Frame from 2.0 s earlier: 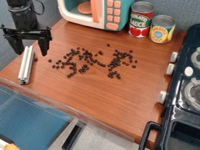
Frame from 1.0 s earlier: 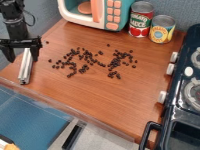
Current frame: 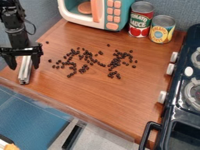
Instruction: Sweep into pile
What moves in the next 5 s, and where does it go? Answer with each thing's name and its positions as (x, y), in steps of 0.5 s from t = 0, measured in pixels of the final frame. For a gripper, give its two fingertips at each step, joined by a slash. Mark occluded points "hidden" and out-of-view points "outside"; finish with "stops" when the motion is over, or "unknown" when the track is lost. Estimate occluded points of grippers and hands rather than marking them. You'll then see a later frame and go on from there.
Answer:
silver metal bar: (27, 65) (27, 65) (26, 65) (26, 65) (30, 65) (39, 65) (51, 65) (66, 64) (80, 64) (95, 65) (113, 68)
dark coffee beans: (93, 61) (93, 61) (93, 61) (93, 61) (94, 61) (94, 61) (94, 61) (97, 61) (102, 62) (111, 62) (123, 65)
black robot gripper: (14, 70)/(36, 69) (15, 68)/(37, 67) (20, 69)/(32, 68) (20, 69)/(33, 68) (24, 69)/(36, 69) (33, 69)/(46, 69) (46, 69)/(58, 69) (60, 68)/(72, 68) (75, 68)/(87, 68) (89, 69)/(101, 69) (107, 73)/(120, 73)

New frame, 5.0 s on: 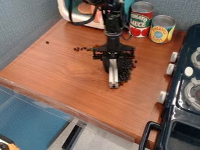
silver metal bar: (113, 68) (110, 56) (91, 46) (49, 38) (38, 37) (35, 37) (32, 37) (31, 39) (30, 41) (33, 43) (43, 47)
black robot gripper: (107, 73)/(120, 73) (103, 61)/(118, 61) (85, 51)/(99, 51) (44, 43)/(57, 45) (33, 41)/(45, 43) (30, 41)/(41, 43) (27, 40)/(37, 43) (26, 41)/(35, 44) (25, 43)/(35, 46) (29, 45)/(38, 48) (39, 48)/(49, 52)

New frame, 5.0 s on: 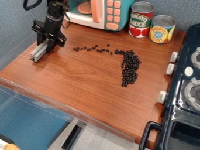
silver metal bar: (43, 47) (49, 48) (68, 52) (86, 57) (96, 57) (94, 53) (92, 48) (90, 45) (87, 47) (85, 48) (95, 54)
black robot gripper: (39, 48)/(49, 52) (44, 49)/(54, 53) (64, 53)/(73, 57) (82, 57)/(91, 61) (91, 58)/(100, 63) (89, 54)/(99, 58) (87, 50)/(98, 53) (85, 47)/(96, 50) (83, 48)/(93, 51) (80, 49)/(89, 53) (91, 54)/(100, 58)

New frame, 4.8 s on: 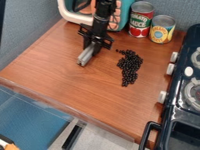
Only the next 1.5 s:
silver metal bar: (89, 51) (105, 57) (106, 56) (91, 46)
black robot gripper: (85, 52)/(94, 55) (100, 58)/(110, 62) (101, 57)/(112, 61) (85, 47)/(97, 49)

